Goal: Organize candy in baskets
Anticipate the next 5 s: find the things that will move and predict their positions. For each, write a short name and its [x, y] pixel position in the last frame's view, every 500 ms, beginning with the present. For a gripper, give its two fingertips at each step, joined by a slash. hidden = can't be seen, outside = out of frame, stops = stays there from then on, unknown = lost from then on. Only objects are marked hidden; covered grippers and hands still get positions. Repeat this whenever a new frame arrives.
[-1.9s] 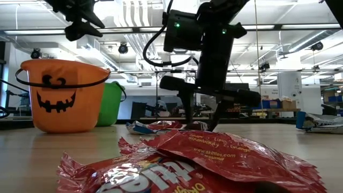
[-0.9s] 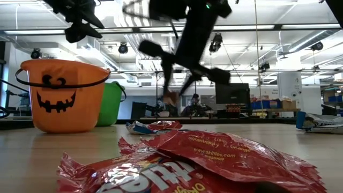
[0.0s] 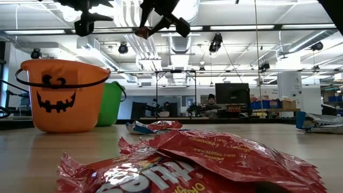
small brown wrapped candy: [143, 33] [126, 11] [125, 11] [123, 6] [121, 4] [120, 3] [120, 3] [121, 3] [120, 9] [109, 30] [102, 46]
robot's left gripper: [113, 19]/[114, 9] [120, 13]/[120, 2] [123, 10]/outside [123, 8]/outside [126, 9]/outside [131, 3]/outside [131, 1]/[131, 0] [130, 1]/[130, 0] [129, 8]/[129, 7] [119, 29]/[119, 28] [109, 42]/[109, 41]
robot's right gripper: [141, 33]/[146, 37] [125, 13]/[129, 17] [123, 11]/[127, 16] [121, 6]/[125, 11] [120, 3]/[124, 9] [119, 2]/[123, 8] [119, 2]/[123, 8] [118, 2]/[126, 12] [119, 6]/[131, 19] [125, 19]/[139, 31] [155, 53]/[169, 58]

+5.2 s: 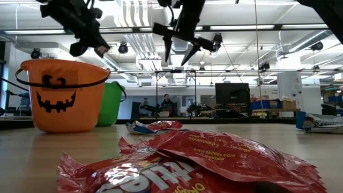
small brown wrapped candy: [101, 50] [100, 61] [98, 63] hidden hidden hidden hidden hidden hidden hidden hidden
blue and white wrapped candy: [176, 131] [176, 131] [176, 131] [176, 131] [176, 131] [176, 131] [176, 131] [176, 131] [178, 131] [181, 130] [184, 130]
robot's left gripper: [108, 50]/[108, 49] [108, 60]/[108, 60] [104, 64]/[106, 61] [106, 61]/[110, 54] [107, 41]/[108, 32] [101, 28]/[101, 18] [93, 15]/[93, 4] [85, 6]/outside stops
robot's right gripper: [167, 62]/[181, 65] [168, 65]/[182, 69] [173, 69]/[187, 72] [170, 68]/[184, 73] [173, 57]/[187, 65] [182, 66]/[203, 73] [205, 89]/[212, 95] [189, 107]/[200, 113] [180, 117]/[195, 123] [184, 137]/[198, 141] [192, 155]/[203, 155]

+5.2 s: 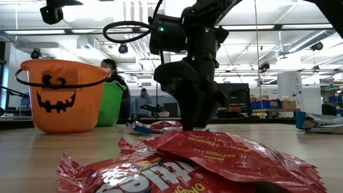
blue and white wrapped candy: [185, 130] [181, 121] [172, 105] [142, 61] [105, 31] [90, 45] [89, 55] hidden hidden hidden hidden
robot's left gripper: [84, 4]/outside [84, 4]/outside [84, 4]/outside [84, 4]/outside [84, 4]/outside [86, 11]/[86, 1] [90, 18]/[91, 9] [88, 19]/[90, 10] [85, 13]/[86, 4] [79, 8]/outside [74, 1]/outside
robot's right gripper: [195, 155]/[202, 155] [198, 150]/[204, 151] [173, 105]/[180, 109] [140, 57]/[147, 66] [101, 30]/[108, 39] [79, 48]/[86, 56] [84, 52]/[90, 60] [82, 50]/[91, 61] [110, 53]/[122, 65] [152, 84]/[162, 90] [170, 104]/[168, 105]

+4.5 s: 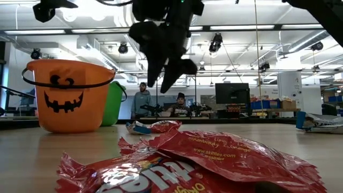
red candy packet: [165, 127] [165, 127] [165, 126] [169, 125] [158, 87] [137, 32] hidden hidden [121, 2] [125, 6] [126, 7]
robot's left gripper: [79, 8]/outside [74, 1]/outside [73, 1]/outside [73, 0]/outside [72, 1]/outside outside outside outside outside [107, 4]/outside [118, 6]/outside
robot's right gripper: [152, 84]/[162, 90] [170, 104]/[168, 105] [174, 128]/[173, 126] [176, 140]/[177, 139] [173, 116]/[173, 116] [139, 38]/[139, 39] outside outside outside/[117, 0] [124, 11]/[124, 11] [123, 9]/[123, 9]

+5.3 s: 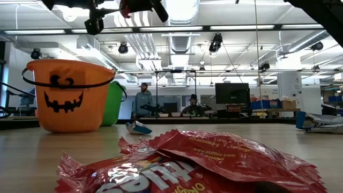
red candy packet: [126, 8] [133, 15] [140, 21] [143, 24] [147, 29] [147, 29] [148, 30] [148, 30] [147, 29] [137, 28] [121, 26]
robot's left gripper: [120, 10]/outside [124, 19]/[124, 4] [135, 22]/[134, 6] [140, 27]/[139, 10] [142, 32]/[142, 15] [144, 35]/[146, 21] [146, 29]/[146, 25] [145, 26]/[145, 26] [144, 26]/[144, 25] [140, 23]/[140, 23] [120, 23]/[120, 23]
robot's right gripper: [124, 11]/[124, 11] [138, 25]/[138, 25] [139, 25]/[139, 25] [142, 28]/[143, 28] [147, 33]/[148, 33] [149, 34]/[149, 34] [147, 32]/[147, 32] [147, 32]/[147, 32] [145, 30]/[149, 34] [144, 29]/[151, 35] [150, 34]/[158, 40]

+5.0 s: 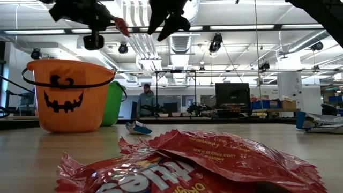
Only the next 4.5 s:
red candy packet: [121, 26] [105, 24] [56, 18] [74, 5] hidden hidden hidden hidden hidden hidden
robot's left gripper: [120, 23]/[120, 23] [104, 20]/[104, 20] [56, 13]/[56, 13] outside outside outside outside outside outside outside
robot's right gripper: [150, 34]/[158, 40] [153, 36]/[162, 42] [161, 39]/[171, 45] [157, 29]/[167, 37] [157, 31]/[167, 38] [169, 36]/[178, 43] [184, 39]/[191, 44] stops

